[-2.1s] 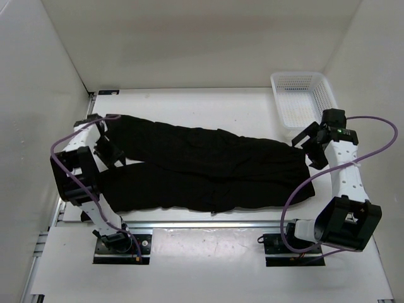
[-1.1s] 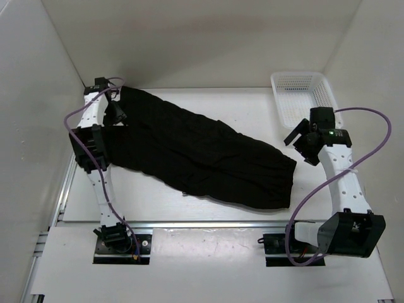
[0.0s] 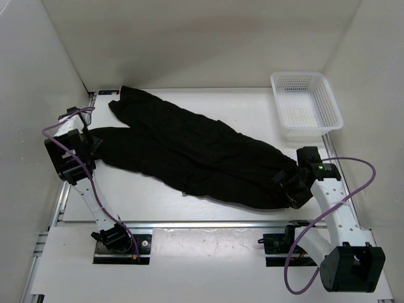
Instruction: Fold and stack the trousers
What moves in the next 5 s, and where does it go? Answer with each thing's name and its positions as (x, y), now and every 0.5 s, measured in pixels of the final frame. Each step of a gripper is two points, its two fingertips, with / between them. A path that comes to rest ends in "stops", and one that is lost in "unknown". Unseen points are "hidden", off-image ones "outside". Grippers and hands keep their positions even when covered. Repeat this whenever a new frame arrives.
black trousers: (196, 153) (196, 153) (195, 151) (193, 147) (197, 143) (206, 142) (211, 142) (212, 142) (209, 146) (197, 160) (196, 167)
robot's left gripper: (101, 158)/(101, 158) (100, 155)/(100, 155) (100, 152)/(100, 152) (94, 146)/(94, 146) (110, 102)/(110, 102) (120, 94)/(134, 85) (109, 98)/(110, 97) (120, 127)/(132, 118) (126, 125)/(126, 125) (98, 155)/(98, 155) (90, 167)/(102, 154)
robot's right gripper: (272, 187)/(286, 203) (269, 194)/(278, 207) (280, 196)/(280, 196) (292, 192)/(292, 192) (303, 173)/(303, 173) (310, 157)/(313, 161) (305, 155)/(314, 164) (288, 168)/(298, 178) (285, 162)/(294, 170) (287, 174)/(296, 183) (291, 150)/(309, 165)

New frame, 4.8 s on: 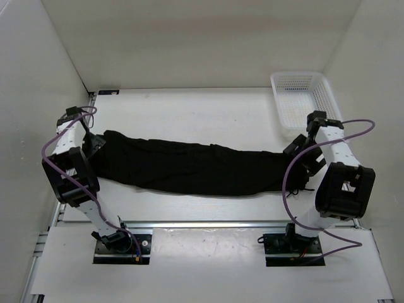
black trousers: (196, 167) (196, 167) (199, 167) (207, 168) (216, 168) stops
robot's left gripper: (89, 169)/(101, 155) (83, 168)/(93, 154) (94, 171)/(97, 166) (90, 140)/(90, 140) (177, 158)/(188, 158) (180, 159)/(195, 160) (190, 170)/(206, 175) (198, 172)/(198, 172) (207, 163)/(208, 163) (183, 142)/(203, 143) (144, 162)/(161, 157)
robot's right gripper: (287, 163)/(304, 177) (293, 146)/(311, 162) (291, 150)/(310, 165) (292, 152)/(310, 168) (290, 157)/(308, 174) stops

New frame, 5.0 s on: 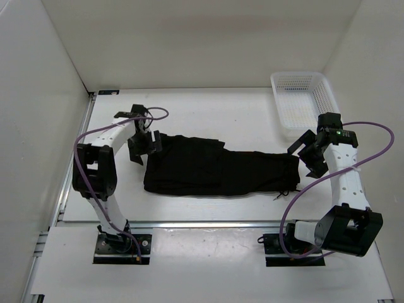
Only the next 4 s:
black trousers: (217, 168) (211, 166) (182, 156) (192, 158) (208, 157) (213, 162) (213, 165) (207, 163) (203, 161)
robot's left gripper: (144, 164)/(161, 159) (152, 166)/(152, 166) (126, 127)/(126, 127) (191, 137)/(191, 137) (226, 158)/(226, 158) (216, 155)/(230, 159) (180, 173)/(180, 173) (182, 182)/(182, 182) (157, 128)/(180, 128)
robot's right gripper: (290, 157)/(307, 174) (290, 157)/(307, 174) (290, 153)/(307, 170) (290, 153)/(307, 170) (291, 154)/(308, 170) (292, 157)/(307, 171) (254, 162)/(254, 162) (228, 156)/(244, 159) (258, 130)/(281, 137)

